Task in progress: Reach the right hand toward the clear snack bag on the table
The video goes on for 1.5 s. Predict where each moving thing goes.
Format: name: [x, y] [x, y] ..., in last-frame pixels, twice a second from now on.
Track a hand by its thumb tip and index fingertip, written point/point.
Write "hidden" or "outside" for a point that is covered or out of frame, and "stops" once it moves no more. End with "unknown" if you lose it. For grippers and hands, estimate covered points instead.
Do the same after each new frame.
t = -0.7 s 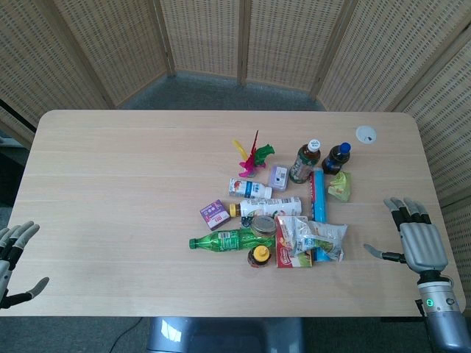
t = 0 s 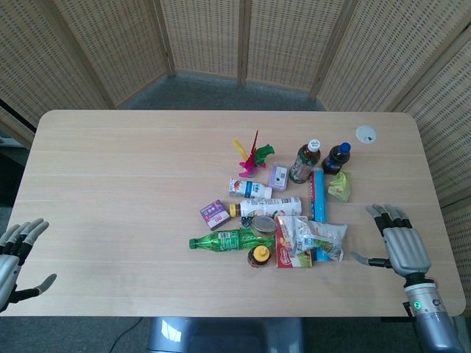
left hand: [55, 275]/[48, 223] [52, 275]/[43, 223] [49, 275]/[40, 224] [48, 276]/[38, 224]
right hand: [352, 253]/[367, 207] [316, 255]/[326, 211] [307, 251]/[315, 217] [313, 246]/[319, 225]

